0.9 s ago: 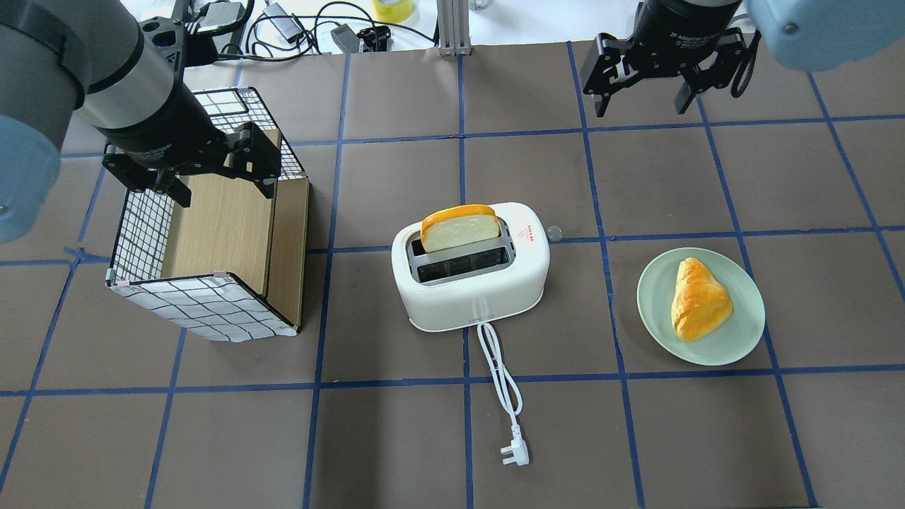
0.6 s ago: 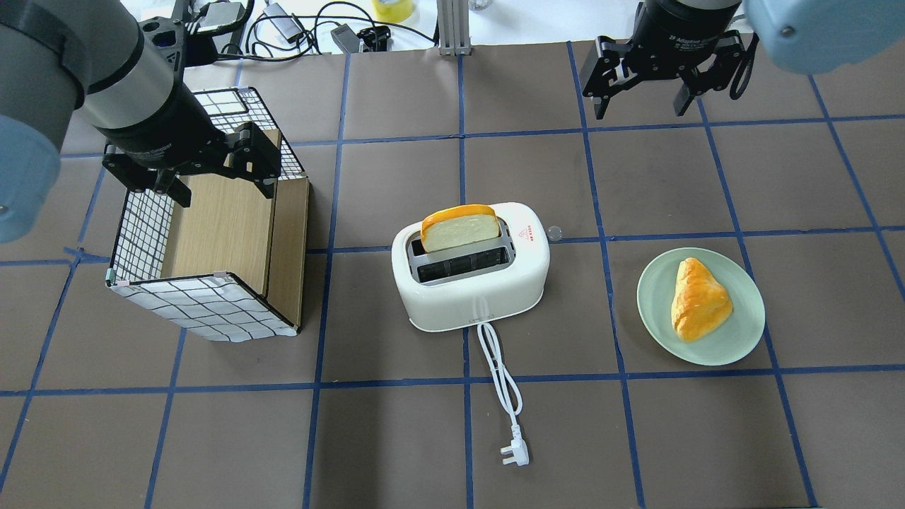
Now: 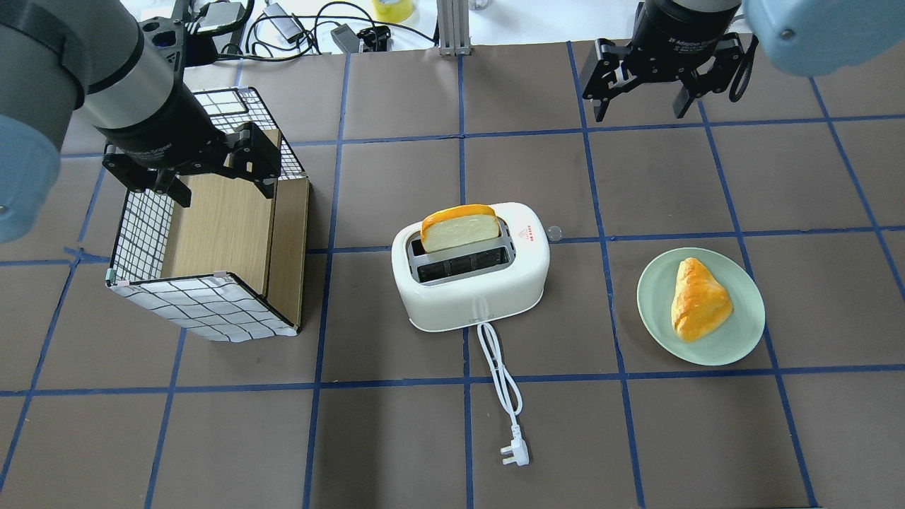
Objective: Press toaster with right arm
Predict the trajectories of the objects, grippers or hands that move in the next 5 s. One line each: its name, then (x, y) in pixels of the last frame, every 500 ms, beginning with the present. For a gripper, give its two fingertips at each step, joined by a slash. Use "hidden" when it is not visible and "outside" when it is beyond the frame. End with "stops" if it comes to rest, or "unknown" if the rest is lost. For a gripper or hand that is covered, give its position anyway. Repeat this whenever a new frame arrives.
robot's right gripper: (601, 119)/(673, 116) (588, 134)/(650, 135) (591, 175)/(599, 177) (579, 196)/(580, 196) (569, 218)/(569, 218) (557, 224)/(558, 224) (554, 228)/(554, 228) (554, 230)/(554, 230) (553, 235)/(553, 235) (552, 241)/(553, 241) (564, 226)/(565, 226)

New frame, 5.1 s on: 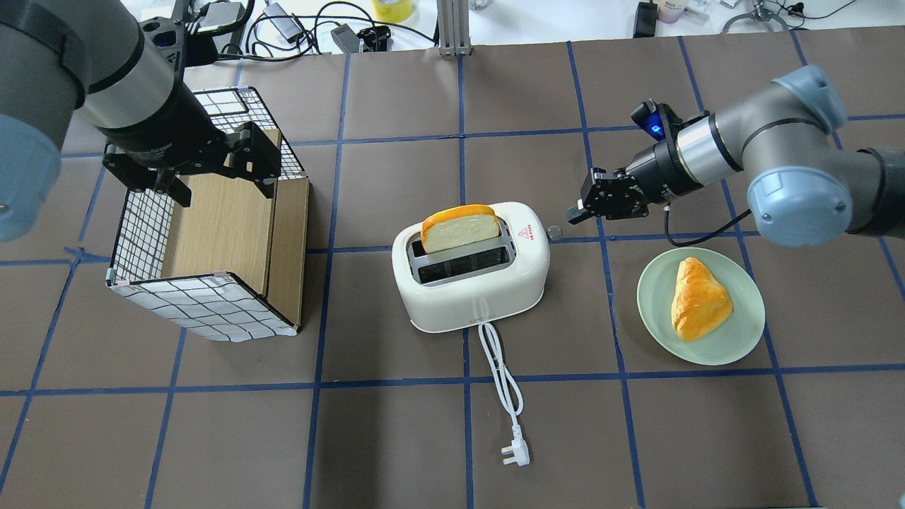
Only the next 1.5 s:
robot's right gripper: (571, 220)/(571, 220) (596, 204)/(601, 205) (609, 147)/(662, 149) (633, 110)/(714, 108)

